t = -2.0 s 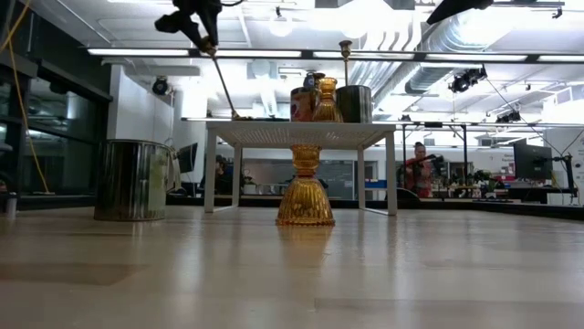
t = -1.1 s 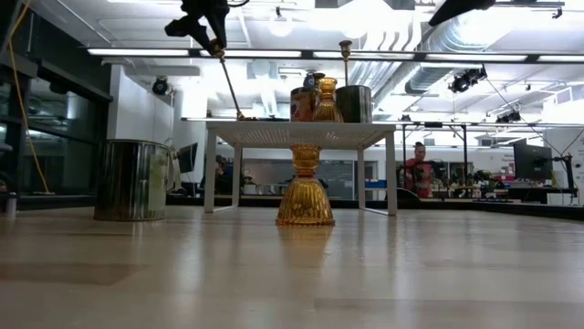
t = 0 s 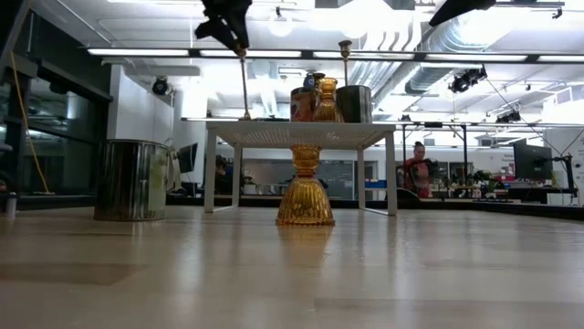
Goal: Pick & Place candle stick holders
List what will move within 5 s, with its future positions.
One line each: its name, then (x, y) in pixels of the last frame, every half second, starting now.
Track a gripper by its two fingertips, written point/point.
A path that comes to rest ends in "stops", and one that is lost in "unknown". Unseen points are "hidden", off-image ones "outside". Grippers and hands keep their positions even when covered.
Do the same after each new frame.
slender brass candlestick holder: (245, 84) (262, 83) (266, 84) stops
robot's left gripper: (240, 55)/(247, 49) (262, 53)/(267, 47) (268, 49)/(273, 44) (264, 54)/(269, 49) (264, 54)/(269, 49) (263, 55)/(270, 48) (259, 52)/(266, 45) (251, 55)/(257, 47) (243, 78)/(251, 70) (256, 81)/(265, 74) (266, 81)/(276, 74)
robot's right gripper: (413, 0)/(428, 26) (413, 0)/(428, 26) outside/(428, 26) outside/(428, 26) outside/(428, 26) outside/(428, 26) outside/(428, 26) (417, 3)/(431, 28) (425, 5)/(440, 28) (426, 5)/(441, 26) (425, 10)/(442, 29)

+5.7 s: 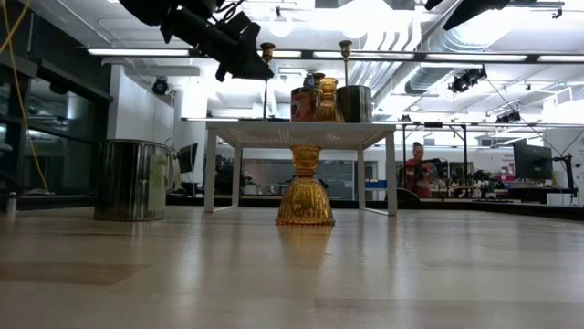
robot's left gripper: (270, 77)/(274, 75) (271, 77)/(272, 76) (265, 79)/(265, 79) (262, 75)/(263, 75) (272, 79)/(272, 79) (274, 89)/(274, 89) (274, 90)/(274, 89) (273, 91)/(274, 91) (272, 94)/(273, 93) (273, 94)/(275, 92) (268, 82)/(272, 75)
robot's right gripper: (425, 12)/(442, 30) (425, 12)/(442, 30) (424, 11)/(441, 30) outside/(427, 18) outside/(405, 18) outside/(403, 21) outside/(404, 22) stops

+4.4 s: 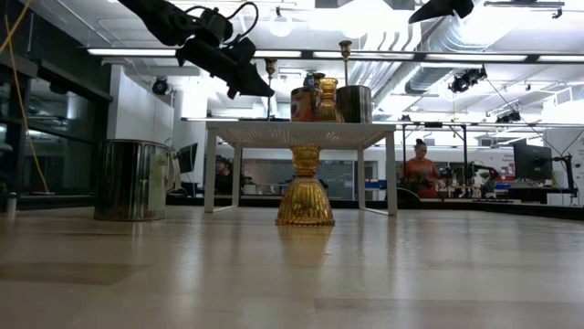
robot's left gripper: (273, 94)/(274, 93) (270, 86)/(274, 80) (253, 78)/(257, 70) (235, 65)/(241, 54) (232, 50)/(239, 38) (236, 41)/(245, 27) (232, 49)/(242, 37) (233, 67)/(241, 49) (194, 58)/(198, 43) (178, 94)/(188, 83) (162, 112)/(178, 102)
robot's right gripper: outside/(405, 22) (387, 1)/(406, 24) (394, 13)/(413, 36) (408, 34)/(422, 65) (424, 45)/(427, 87) (443, 44)/(437, 92) (450, 62)/(444, 109) (451, 82)/(447, 125) stops

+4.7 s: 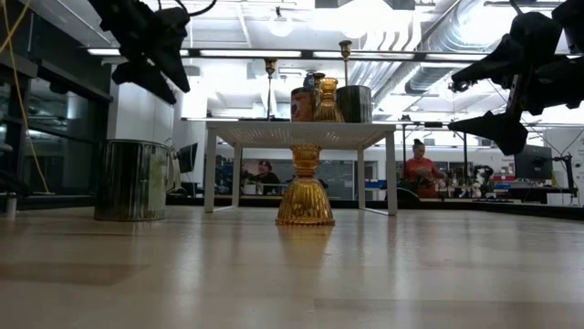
robot's left gripper: (176, 103)/(188, 92) (148, 118)/(167, 110) (131, 124)/(158, 118) (134, 129)/(162, 125) (139, 136)/(186, 127) (134, 146)/(186, 137) (122, 147)/(174, 139) (120, 150)/(160, 146) (132, 150)/(152, 142) (135, 149)/(143, 141) (131, 162)/(131, 157)

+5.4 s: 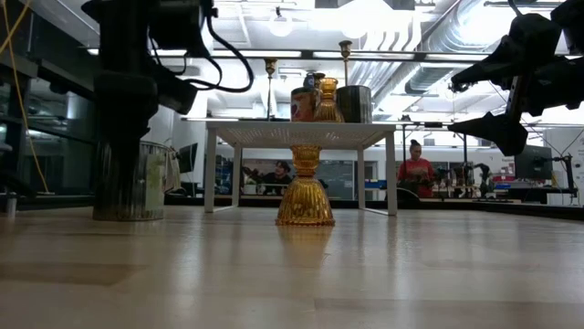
stainless steel mug: (133, 180) (134, 180) (136, 166) (137, 152) (158, 107) (198, 71) (230, 72) (245, 89) (253, 95) (256, 100) (256, 101)
robot's left gripper: (129, 177)/(127, 175) (136, 181)/(136, 181) (135, 191)/(136, 190) (130, 185)/(136, 181) (143, 126)/(162, 113) (186, 86)/(217, 68) (217, 85)/(247, 73) (233, 100)/(259, 94) (239, 106)/(270, 99) (243, 111)/(274, 105) (241, 113)/(274, 107)

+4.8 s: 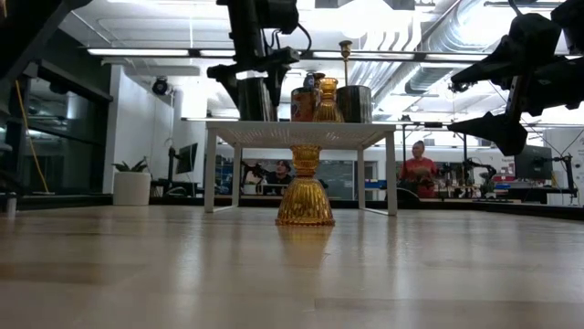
robot's left gripper: (242, 113)/(274, 107) (241, 113)/(274, 107) (245, 112)/(276, 107) (246, 112)/(279, 105) (247, 104)/(278, 100) (250, 92)/(278, 91) (258, 63)/(284, 61) (231, 50)/(248, 49) (217, 75)/(224, 72) (226, 99)/(227, 98) (239, 112)/(239, 112)

